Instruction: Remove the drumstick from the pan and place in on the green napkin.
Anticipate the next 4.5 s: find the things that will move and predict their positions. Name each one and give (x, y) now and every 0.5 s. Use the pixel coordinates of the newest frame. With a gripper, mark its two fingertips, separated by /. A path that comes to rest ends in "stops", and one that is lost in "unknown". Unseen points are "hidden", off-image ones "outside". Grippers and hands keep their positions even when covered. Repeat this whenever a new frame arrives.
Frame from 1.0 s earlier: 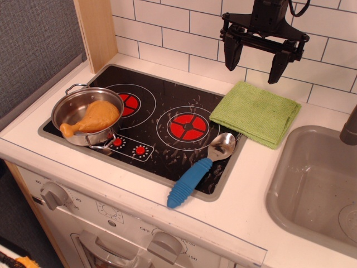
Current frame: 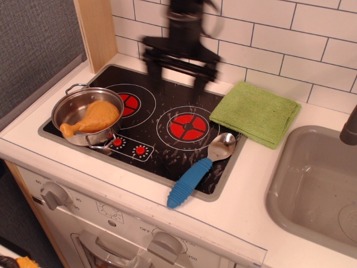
orange toy drumstick: (93, 118) (93, 118) (93, 118) (87, 113) (96, 93) (194, 73) (242, 81) (234, 95) (235, 101) (235, 101)
black robot gripper: (156, 89)/(194, 102) (81, 103)/(120, 114) (59, 121)/(95, 134) (65, 123)/(96, 134) (76, 108)/(94, 116) (172, 88)/(188, 95) (220, 97)/(235, 105) (211, 98)/(233, 108) (196, 85)/(234, 101) (190, 87)/(229, 102)

